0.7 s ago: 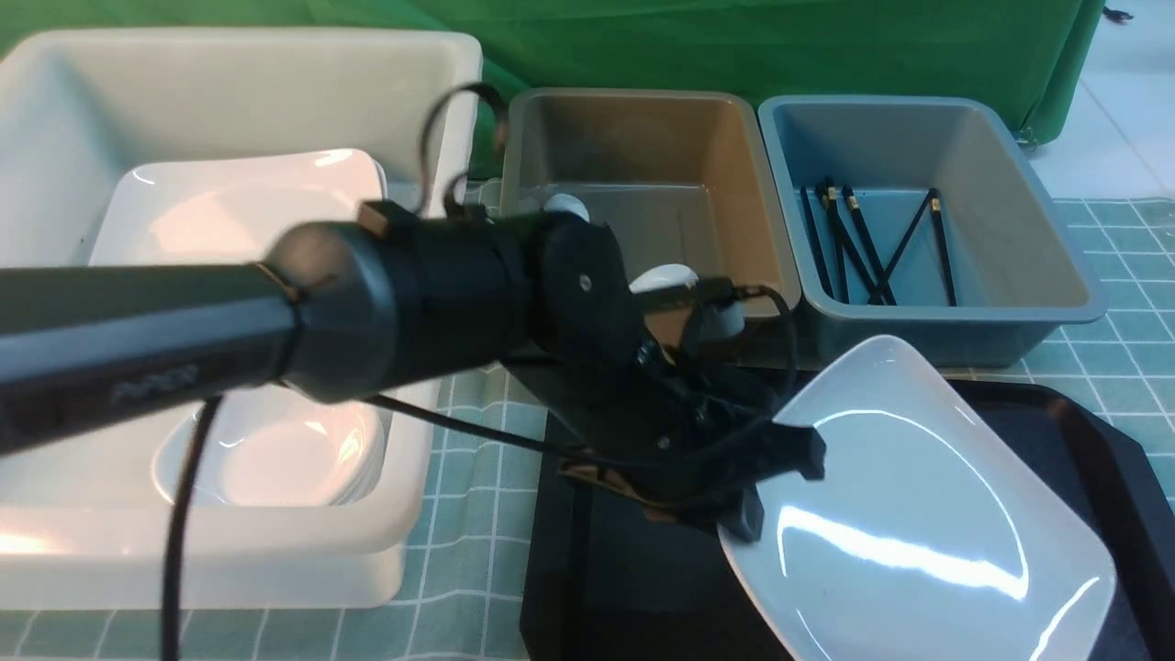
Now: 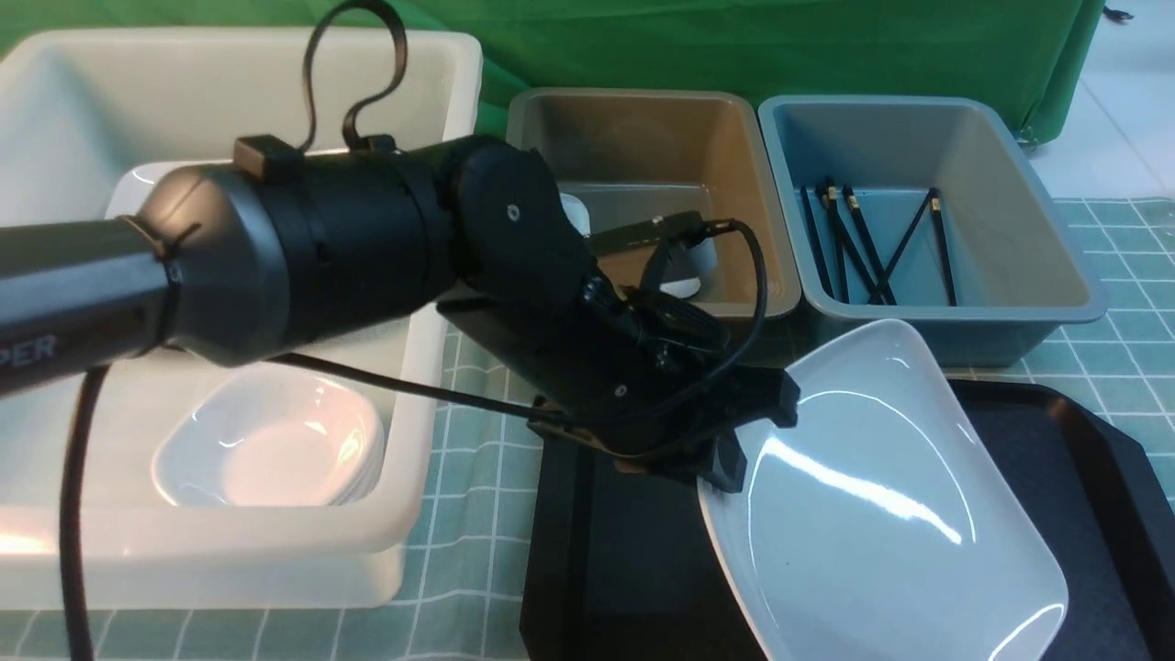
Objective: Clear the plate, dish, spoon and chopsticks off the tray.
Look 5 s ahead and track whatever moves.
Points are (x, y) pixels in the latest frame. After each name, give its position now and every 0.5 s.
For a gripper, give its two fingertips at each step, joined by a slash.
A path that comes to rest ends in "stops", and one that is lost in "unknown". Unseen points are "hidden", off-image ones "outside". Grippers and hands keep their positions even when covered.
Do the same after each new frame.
white rectangular plate: (879, 512) (832, 432) (784, 352) (700, 274) (473, 204) (245, 134) (185, 137) (235, 189) (237, 213) (238, 238) (240, 244)
robot's left gripper: (734, 476)/(737, 476) (722, 449)/(726, 449) (730, 388)/(735, 388) (542, 186)/(546, 184) (106, 44)/(109, 41) outside (47, 178)/(50, 176) (101, 218)/(106, 214) (47, 190)/(106, 148) outside/(18, 59) outside

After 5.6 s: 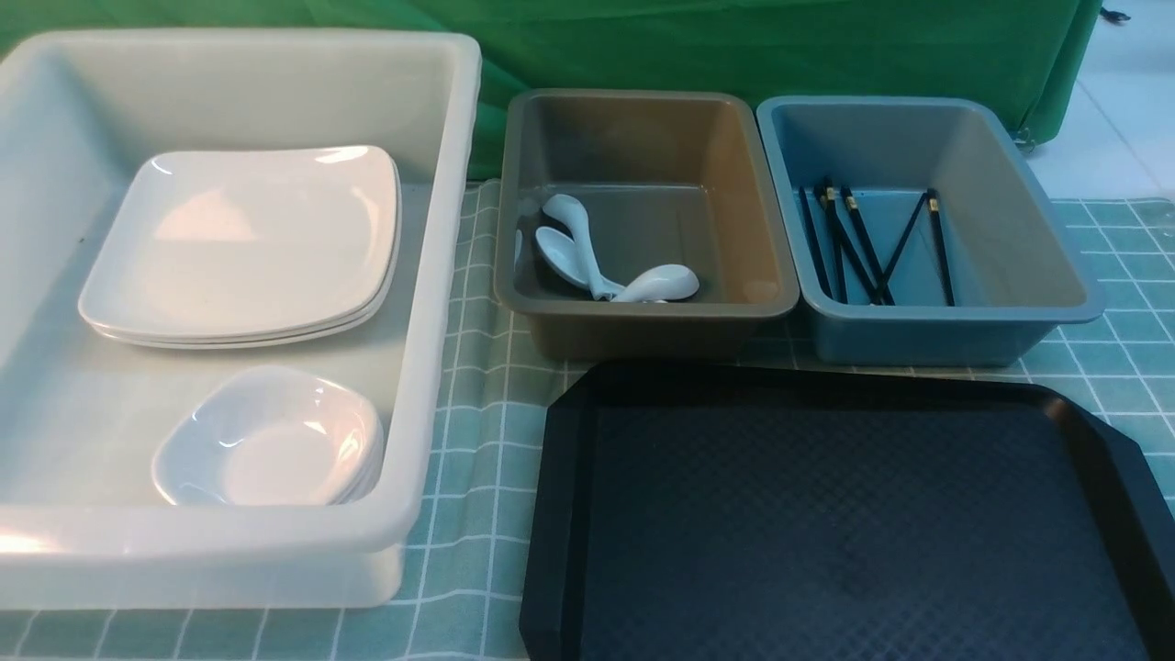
robot's left gripper: outside (14, 481)/(16, 482) (14, 479)/(16, 480) outside (34, 599)/(37, 599) stops

